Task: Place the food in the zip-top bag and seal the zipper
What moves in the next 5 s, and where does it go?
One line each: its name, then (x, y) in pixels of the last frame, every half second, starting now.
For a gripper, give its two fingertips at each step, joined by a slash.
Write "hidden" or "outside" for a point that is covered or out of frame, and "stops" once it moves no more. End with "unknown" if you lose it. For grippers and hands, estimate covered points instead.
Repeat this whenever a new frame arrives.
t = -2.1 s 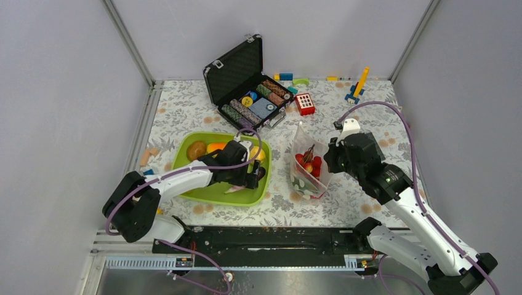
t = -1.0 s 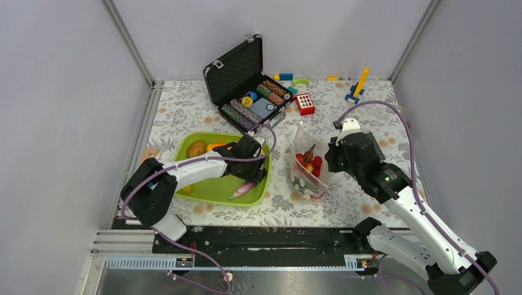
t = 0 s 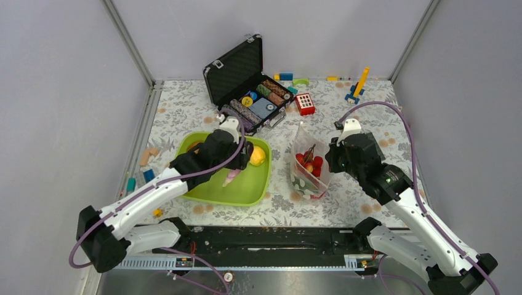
purple eggplant: (239, 163) (252, 128) (286, 114) (313, 121) (315, 144) (312, 158) (312, 159) (309, 159) (305, 169) stops
robot's left gripper: (238, 155)/(248, 157) (250, 121)/(259, 121) (285, 105)/(292, 106) (310, 116)/(317, 118) (311, 143)/(318, 145) (304, 145)/(321, 148) (299, 142)/(318, 147) (243, 131)/(266, 125) (228, 150)/(249, 141) (236, 157)/(255, 147) (243, 161)/(260, 149)

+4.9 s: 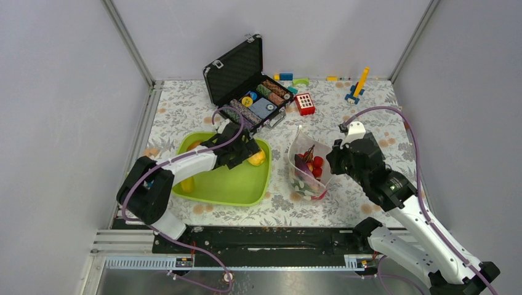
round pale yellow fruit: (256, 156) (255, 158) (258, 157) (255, 161) (246, 161) (247, 154) (251, 145) (271, 139) (306, 138) (315, 163) (311, 179)
robot's left gripper: (241, 161)/(259, 149) (247, 162)/(262, 150) (252, 159)/(265, 149) (249, 163)/(262, 153) (239, 164)/(252, 155) (229, 155)/(243, 148) (233, 142)/(246, 139) (265, 137)/(276, 139) (303, 132)/(315, 136) (310, 157)/(324, 162) (307, 160)/(327, 167)

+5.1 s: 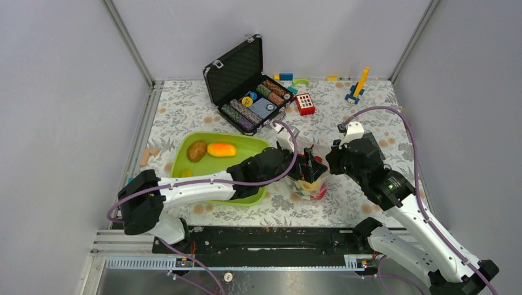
yellow starfruit: (187, 183) (187, 183) (187, 183) hidden hidden hidden hidden hidden hidden (200, 166) (204, 165)
robot's left gripper: (307, 160)/(326, 167) (305, 160)/(324, 167) (295, 144)/(317, 152) (250, 128)/(272, 127) (208, 155)/(229, 144) (184, 180)/(200, 162) (179, 184)/(193, 165) (184, 181)/(197, 162) (184, 177)/(197, 158) (186, 173)/(196, 153) (194, 174)/(204, 155)

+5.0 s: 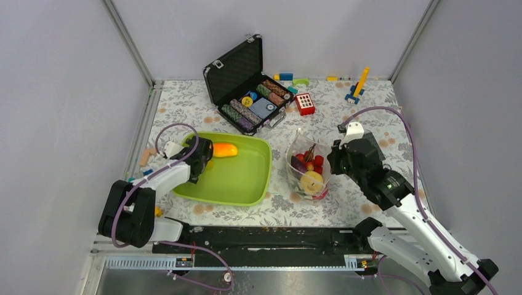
yellow starfruit: (204, 165) (208, 163) (208, 161) (216, 148) (254, 135) (295, 146) (304, 155) (298, 173) stops
robot's left gripper: (195, 174)/(204, 154) (200, 167)/(205, 157) (200, 167)/(205, 156) (200, 149)/(207, 139) (255, 120)/(264, 122) (302, 136)/(306, 147) (316, 141)/(319, 153) (313, 141)/(318, 163) (295, 133)/(309, 151) (232, 135)/(253, 128) (215, 164)/(225, 146)

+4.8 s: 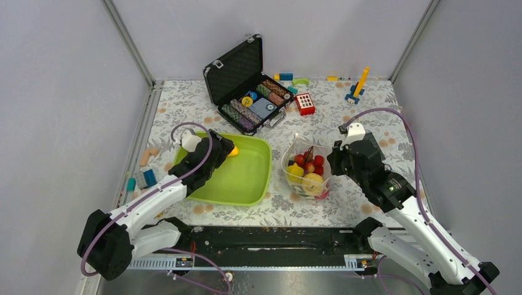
orange mango: (223, 150) (223, 150) (223, 150) (224, 150) (224, 149) (224, 149) (226, 149) (222, 147) (258, 126) (288, 135) (300, 154)
robot's left gripper: (216, 158)/(230, 141) (216, 166)/(221, 145) (218, 168)/(220, 146) (221, 162)/(222, 141) (222, 159)/(222, 139) (221, 156)/(221, 137) (221, 153)/(222, 140) (214, 149)/(217, 137) (256, 119)/(264, 116) (289, 127)/(297, 129) (294, 150)/(305, 147)

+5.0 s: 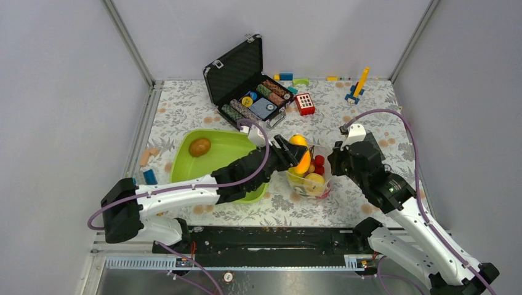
orange mango: (299, 154) (303, 160) (305, 161) stops
robot's left gripper: (293, 149)/(305, 146) (296, 159)/(308, 154) (297, 160)/(314, 153) (299, 160)/(320, 153) (299, 155)/(320, 151) (278, 146)/(301, 143) (231, 136)/(253, 129) (203, 134)/(225, 138) (192, 138)/(213, 143) (190, 141)/(210, 147) (193, 143)/(209, 147)

